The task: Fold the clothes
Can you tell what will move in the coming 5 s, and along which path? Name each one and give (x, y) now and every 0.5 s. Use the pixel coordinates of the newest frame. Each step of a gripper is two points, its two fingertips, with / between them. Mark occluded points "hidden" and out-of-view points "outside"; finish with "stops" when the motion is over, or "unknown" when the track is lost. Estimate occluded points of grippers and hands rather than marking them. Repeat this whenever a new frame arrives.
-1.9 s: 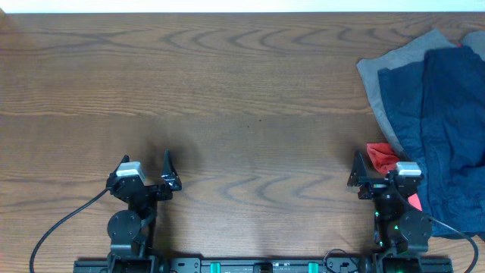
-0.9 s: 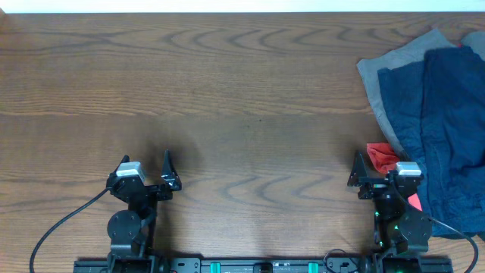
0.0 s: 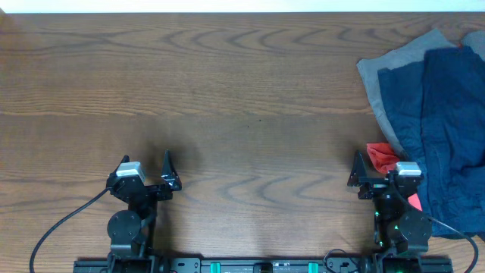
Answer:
robot's left gripper: (127, 157)/(167, 153) (127, 157)/(167, 153) (127, 157)/(167, 153) (127, 156)/(167, 153) (131, 156)/(170, 154) (138, 157)/(177, 156) (138, 158)/(177, 154) stops
robot's right gripper: (358, 151)/(400, 152) (358, 151)/(400, 152) (358, 151)/(400, 152) (358, 151)/(400, 152) (356, 151)/(396, 152) (360, 151)/(400, 155) (369, 131)/(410, 139) (415, 138)/(449, 154) (420, 155)/(448, 171) (425, 149)/(451, 165) (433, 155)/(443, 161)

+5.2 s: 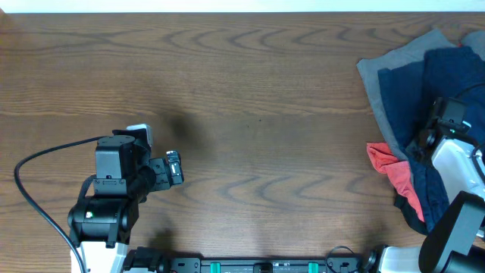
navy blue shorts: (459, 142) (442, 138) (424, 134) (413, 131) (411, 130) (410, 129) (383, 134) (340, 143) (297, 151) (281, 152) (267, 147)
robot's left gripper: (140, 160)/(179, 156) (140, 160)/(179, 156) (140, 160)/(179, 156) (140, 161)/(179, 157) (141, 161)/(180, 157) (143, 163)/(181, 159) (143, 163)/(181, 159) (148, 164)/(185, 159) (174, 172)/(205, 163) (200, 178)/(217, 172) (170, 132)/(171, 132)
robot's right gripper: (435, 157)/(435, 157) (419, 108)/(419, 108) (306, 115)/(307, 114) (253, 135)/(267, 132) (315, 162)/(332, 161) (328, 172)/(328, 172) (237, 152)/(237, 152) (230, 159)/(259, 148) (312, 141)/(349, 145) (321, 142)/(359, 148) (325, 145)/(364, 151)

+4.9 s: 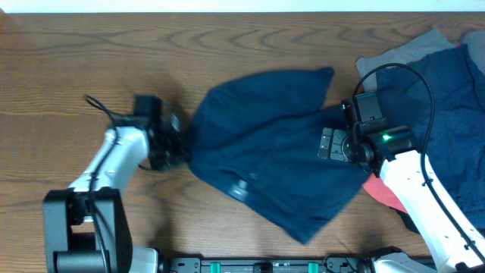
navy blue shorts: (274, 150) (237, 134) (214, 124) (214, 124) (214, 124) (214, 124) (213, 128) (213, 130) (211, 136) (211, 136) (219, 131)
robot's left gripper: (188, 158)/(188, 158) (119, 126)/(150, 106) (158, 194)/(192, 177) (174, 214)/(201, 187) (185, 227)/(205, 197) (187, 209)/(193, 198) (187, 212)/(188, 212) (181, 208)/(181, 207) (177, 216)/(177, 215) (176, 217)/(177, 216) (175, 198)/(175, 198)
robot's right gripper: (325, 145)/(363, 151) (327, 145)/(365, 153) (329, 151)/(365, 165) (331, 150)/(363, 170) (329, 149)/(361, 170) (329, 151)/(362, 172) (329, 151)/(362, 172) (324, 156)/(349, 176) (321, 157)/(338, 173) (331, 167)/(331, 167) (354, 151)/(354, 151)

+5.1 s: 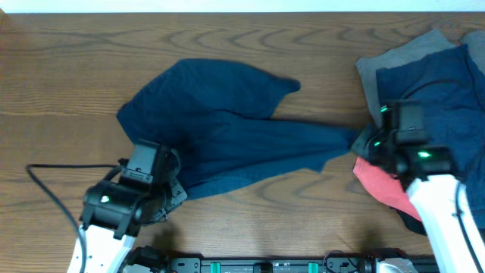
navy blue shorts: (220, 130) (258, 137) (273, 143) (273, 144) (273, 144) (273, 143) (272, 133) (259, 119) stops
robot's left gripper: (174, 194)/(175, 194) (167, 194)/(168, 194) (145, 169)/(146, 169) (181, 154)/(196, 144) (199, 164)/(210, 160) (207, 179)/(214, 177) (198, 145)/(205, 142) (182, 110)/(189, 107) (206, 108)/(224, 101) (220, 116)/(239, 110) (221, 117)/(237, 112)
robot's right gripper: (361, 142)/(361, 142) (393, 108)/(393, 108) (376, 77)/(376, 77) (383, 99)/(383, 99) (390, 110)/(390, 110) (392, 114)/(392, 114) (377, 120)/(377, 120) (350, 128)/(350, 128) (347, 128)/(354, 130) stops

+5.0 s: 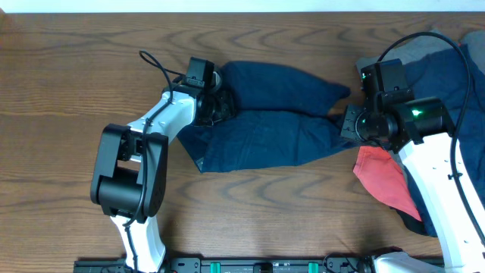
navy blue shorts: (259, 119) (259, 119) (256, 122) (252, 136) (252, 137) (252, 137) (252, 139) (250, 136) (250, 130) (250, 122) (239, 122)
robot's left gripper: (222, 117)/(236, 113) (227, 119)/(228, 119) (199, 142)/(200, 141) (184, 148)/(185, 147) (185, 146)/(186, 146) (185, 146)/(186, 145) (185, 146)/(186, 146) (184, 146)/(184, 146) (173, 160)/(174, 159) (152, 135)/(152, 134) (145, 128)/(153, 120)
robot's right gripper: (349, 128)/(356, 130) (354, 127)/(360, 129) (378, 101)/(378, 101) (350, 142)/(369, 148) (336, 181)/(359, 191) (337, 198)/(356, 213) (324, 196)/(334, 209) (333, 193)/(334, 194) (347, 120)/(348, 121) (330, 69)/(331, 69) (291, 71)/(305, 73)

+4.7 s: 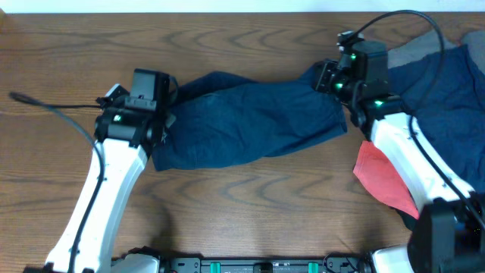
navy blue shorts: (248, 120) (233, 124) (239, 120) (239, 120) (237, 119) (236, 118) (240, 116) (252, 121) (256, 122) (253, 126) (252, 127)
robot's left gripper: (149, 123)/(149, 122) (130, 138)/(147, 120) (148, 125)/(169, 109) (165, 142)/(187, 129) (175, 153)/(196, 142) (178, 157)/(200, 148) (178, 158)/(200, 148) (181, 162)/(202, 153) (181, 162)/(202, 153) (175, 164)/(196, 157) (143, 146)/(176, 132)
robot's right gripper: (315, 65)/(316, 65) (283, 74)/(313, 78) (337, 102)/(366, 115) (320, 146)/(346, 151) (309, 136)/(335, 135) (307, 117)/(332, 116) (327, 95)/(327, 95) (348, 94)/(363, 92) (342, 140)/(358, 143) (323, 146)/(345, 152) (322, 148)/(344, 154)

